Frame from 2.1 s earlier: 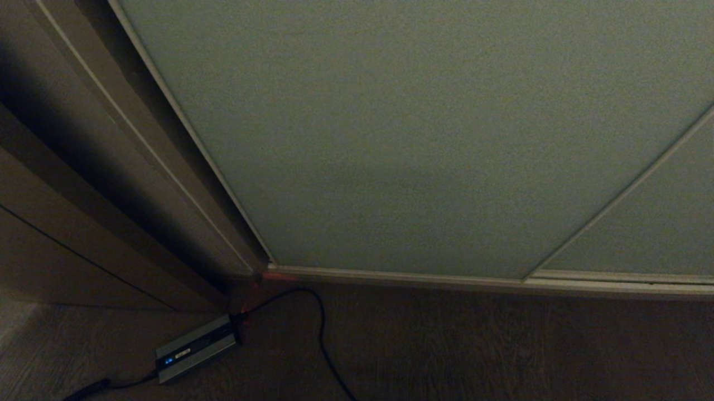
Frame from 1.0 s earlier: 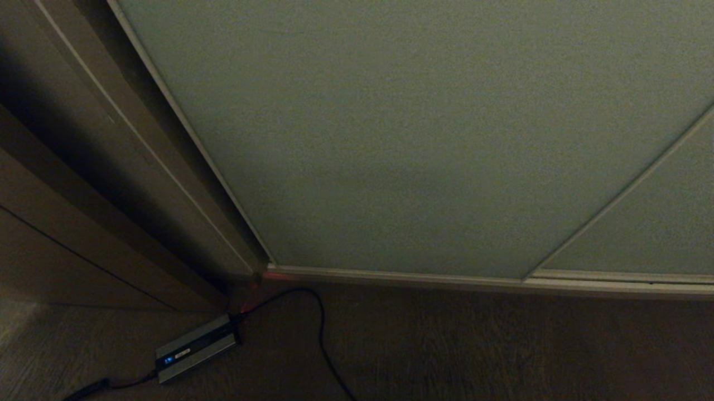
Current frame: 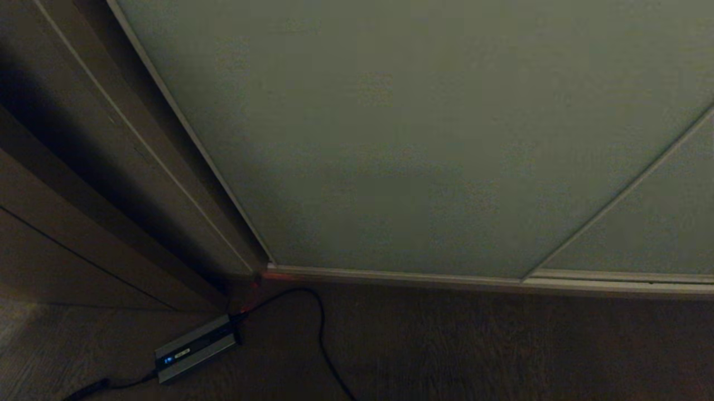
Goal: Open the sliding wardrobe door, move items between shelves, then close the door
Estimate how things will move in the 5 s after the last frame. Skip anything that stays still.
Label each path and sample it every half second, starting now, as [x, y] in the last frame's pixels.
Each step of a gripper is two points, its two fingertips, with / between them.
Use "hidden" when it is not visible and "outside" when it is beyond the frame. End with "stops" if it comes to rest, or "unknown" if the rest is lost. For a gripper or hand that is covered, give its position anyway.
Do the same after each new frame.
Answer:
pale green sliding wardrobe door: [418, 125] [418, 125] [418, 125] [418, 125] [418, 125] [423, 125] [445, 127] [478, 130] [510, 133] [539, 138] [569, 143]

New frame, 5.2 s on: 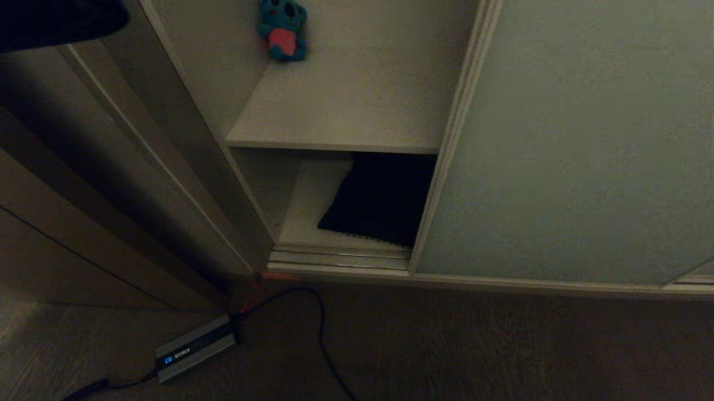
pale green sliding wardrobe door: [581, 145] [603, 150] [620, 157] [631, 166] [637, 178] [642, 189] [645, 196] [648, 203] [652, 207] [657, 207] [661, 199]
patchwork cushion with black back: [390, 200] [390, 200] [390, 200] [390, 200] [390, 200] [391, 197] [392, 182] [393, 166] [396, 146] [400, 120] [404, 92]

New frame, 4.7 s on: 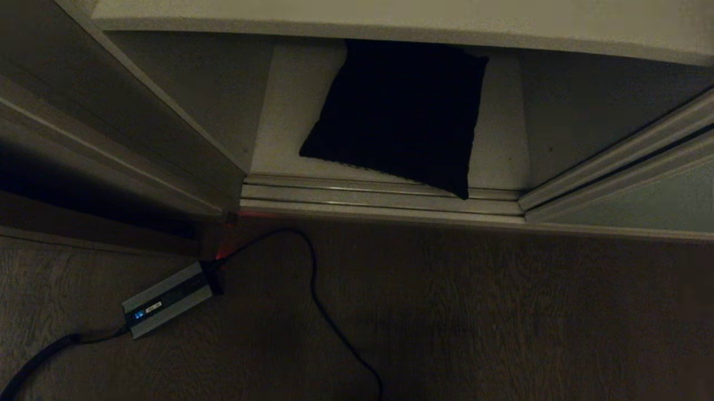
pale green sliding wardrobe door: [658, 205] [662, 197] [665, 185] [671, 170] stops
patchwork cushion with black back: [402, 111] [405, 83] [409, 53] [414, 22] [415, 14] stops
robot's left gripper: outside outside outside outside outside outside [75, 333]/[75, 333] [229, 242]/[229, 242] [301, 179]/[301, 178] [299, 107]/[299, 107] [291, 97]/[311, 73]

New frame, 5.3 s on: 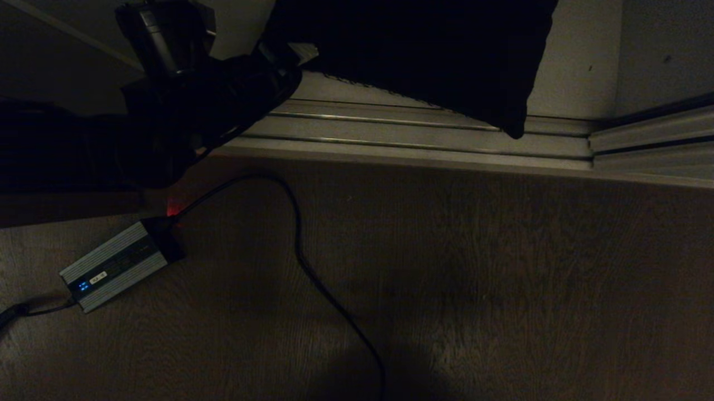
patchwork cushion with black back: [415, 13] [414, 12] [413, 11] [413, 11] [413, 11] [413, 11] [412, 13] [412, 14] [414, 14] [419, 18] [408, 31]
robot's left gripper: [279, 73]/[303, 39] [282, 63]/[307, 23] [284, 44]/outside [287, 31]/outside [302, 50]/[326, 9] [308, 49]/[336, 18] [312, 51]/[336, 31] [322, 44]/[325, 41] [327, 33]/[331, 30] [339, 45]/[343, 42] [321, 63]/[326, 58]

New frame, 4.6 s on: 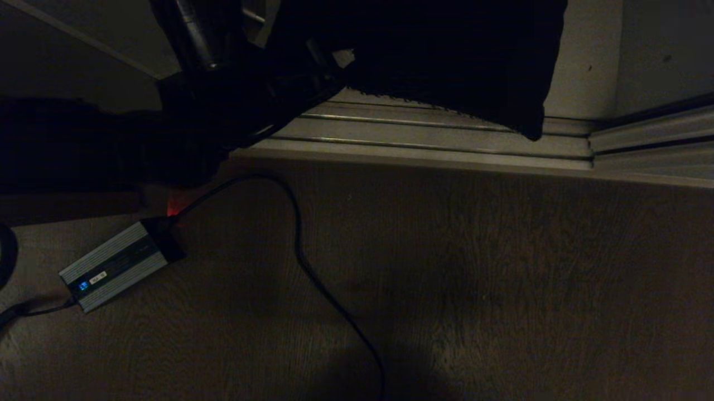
pale green sliding wardrobe door: [674, 166] [674, 166] [674, 166] [674, 166] [674, 166] [674, 166] [674, 166] [672, 169] [666, 182] [662, 194] [659, 203]
patchwork cushion with black back: [419, 19] [405, 35] [387, 59] [357, 82] [313, 103] [281, 114] [273, 116] [263, 125] [245, 156] [219, 185] [206, 200]
robot's left gripper: [339, 51]/[344, 47] [313, 64]/[318, 60] [276, 82]/[281, 76] [222, 122]/[226, 117] [150, 122]/[152, 120] [81, 93]/[80, 90] [79, 93]/[79, 92] [68, 65]/[65, 63] [76, 65]/[73, 64] [75, 64]/[73, 63] [45, 79]/[42, 78]

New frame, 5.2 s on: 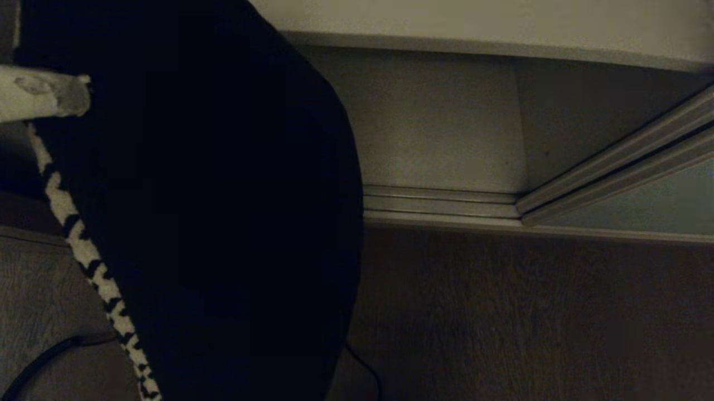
pale green sliding wardrobe door: [658, 206] [653, 206] [649, 203] [646, 197] stops
patchwork cushion with black back: [201, 206] [176, 185] [185, 184] [185, 188] [223, 243] [351, 354] [411, 362] [419, 363] stops
robot's left gripper: [31, 60]/[28, 59] outside outside outside outside outside [181, 89]/[182, 89] [224, 159]/[225, 158] [241, 184]/[242, 184] [246, 196]/[247, 196] [253, 232]/[254, 232]

